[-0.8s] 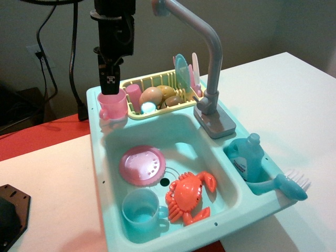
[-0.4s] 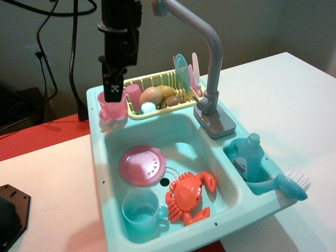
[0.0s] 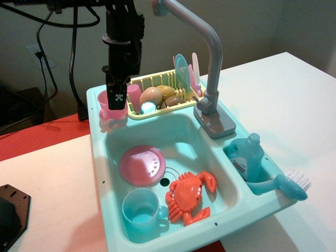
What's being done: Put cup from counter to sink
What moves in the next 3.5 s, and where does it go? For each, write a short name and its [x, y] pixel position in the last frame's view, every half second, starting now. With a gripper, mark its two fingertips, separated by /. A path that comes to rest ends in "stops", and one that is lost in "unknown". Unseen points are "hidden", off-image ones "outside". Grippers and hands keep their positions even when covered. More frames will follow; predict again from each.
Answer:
pink cup: [112, 104] [111, 104] [118, 109] [136, 123] [153, 137] [146, 148] [138, 159] [137, 154]
black robot gripper: [117, 109]/[113, 98] [114, 111]/[112, 103] [120, 118]/[119, 113] [137, 135]/[135, 129] [154, 152]/[152, 146] [148, 165]/[146, 157] [142, 178]/[140, 169] [127, 140]/[124, 130]

